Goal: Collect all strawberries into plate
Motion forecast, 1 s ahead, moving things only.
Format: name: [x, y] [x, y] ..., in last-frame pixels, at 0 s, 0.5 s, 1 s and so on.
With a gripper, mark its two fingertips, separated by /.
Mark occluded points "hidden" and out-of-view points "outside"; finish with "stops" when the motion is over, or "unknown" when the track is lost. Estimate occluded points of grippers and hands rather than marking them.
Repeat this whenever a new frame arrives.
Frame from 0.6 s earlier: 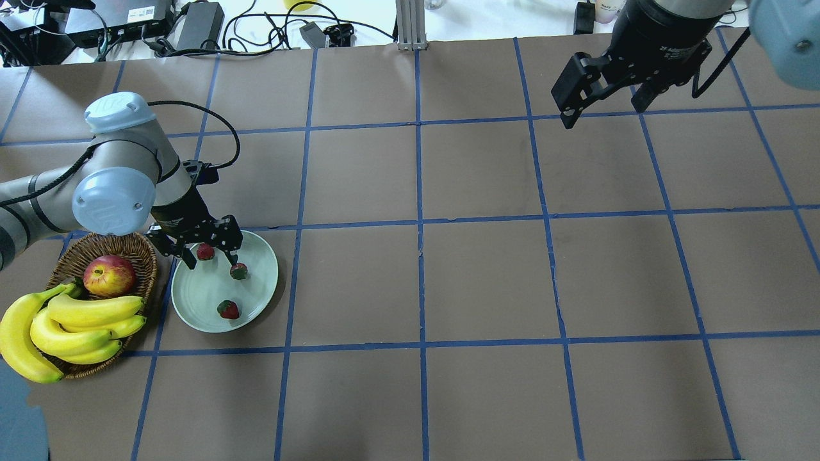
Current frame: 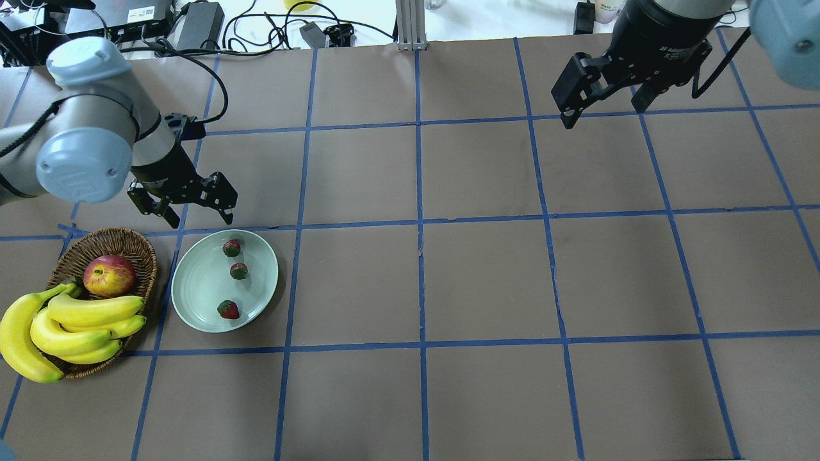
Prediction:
robot's left gripper: [180, 226]/[229, 222] [189, 186]/[244, 187] [197, 172]/[258, 172]

